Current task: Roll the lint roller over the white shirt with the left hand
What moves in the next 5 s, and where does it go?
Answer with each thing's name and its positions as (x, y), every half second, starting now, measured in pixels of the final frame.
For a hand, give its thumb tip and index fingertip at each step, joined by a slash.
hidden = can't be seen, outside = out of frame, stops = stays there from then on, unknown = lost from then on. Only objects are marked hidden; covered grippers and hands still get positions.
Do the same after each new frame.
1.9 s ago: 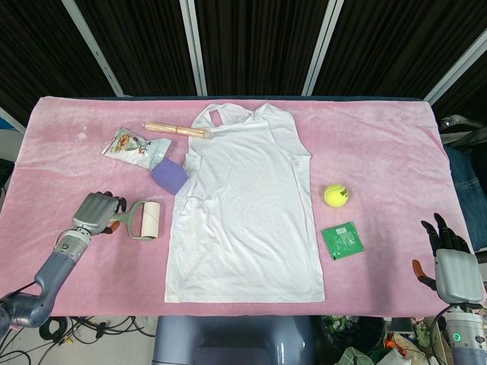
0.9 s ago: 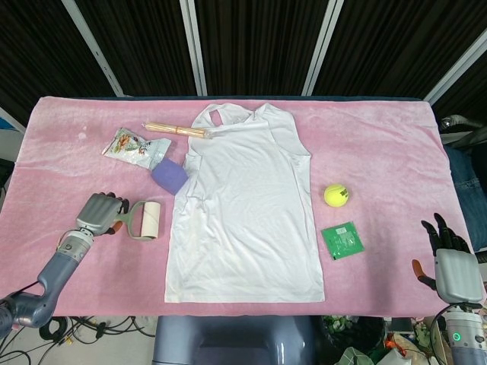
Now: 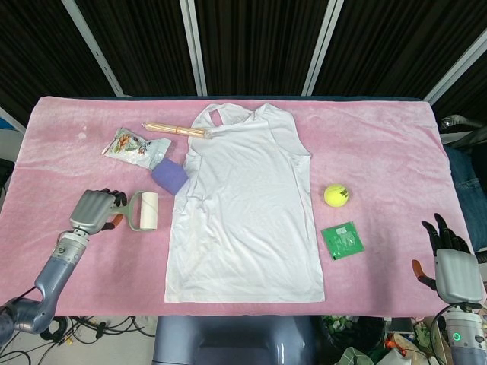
lint roller with green handle: (137, 211) (142, 207) (175, 208) (198, 209) (204, 215) (209, 214) (229, 213) (240, 212) (226, 207) (205, 203) (209, 207)
left robot hand: (122, 215)/(125, 205) (129, 211)/(132, 201) (161, 210)/(165, 200) (183, 210)/(187, 201) (189, 214)/(194, 207) (194, 213)/(199, 207) (214, 212)/(219, 206) (225, 211)/(231, 205) (211, 206)/(217, 200) (191, 202)/(197, 196) (196, 205)/(202, 200)

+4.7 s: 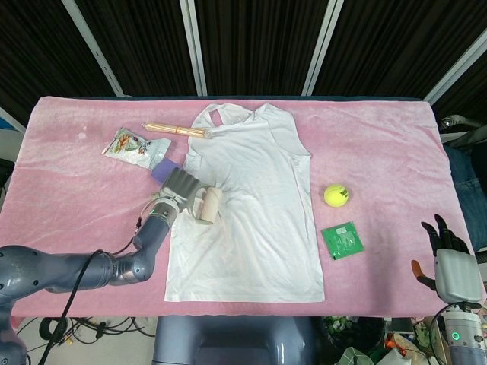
lint roller with green handle: (199, 203) (216, 209) (241, 211) (253, 215) (219, 211) (188, 211) (202, 214) (230, 216) (215, 215) (196, 212) (197, 204)
left robot hand: (185, 202)/(191, 196) (203, 208)/(210, 202) (229, 210)/(236, 204) (240, 213)/(246, 207) (206, 208)/(213, 202) (176, 209)/(183, 204) (190, 212)/(198, 207) (219, 214)/(226, 209) (204, 213)/(211, 207) (184, 210)/(192, 205) (181, 207)/(188, 199)

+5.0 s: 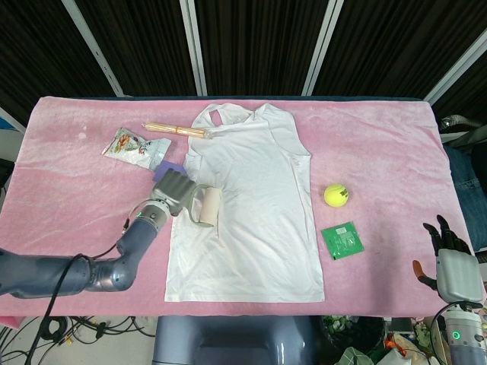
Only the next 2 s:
lint roller with green handle: (197, 204) (141, 209) (137, 212) (139, 218) (139, 219)
left robot hand: (181, 207)/(188, 199) (123, 216)/(128, 205) (121, 217)/(125, 207) (119, 227)/(132, 199) (114, 231)/(130, 189)

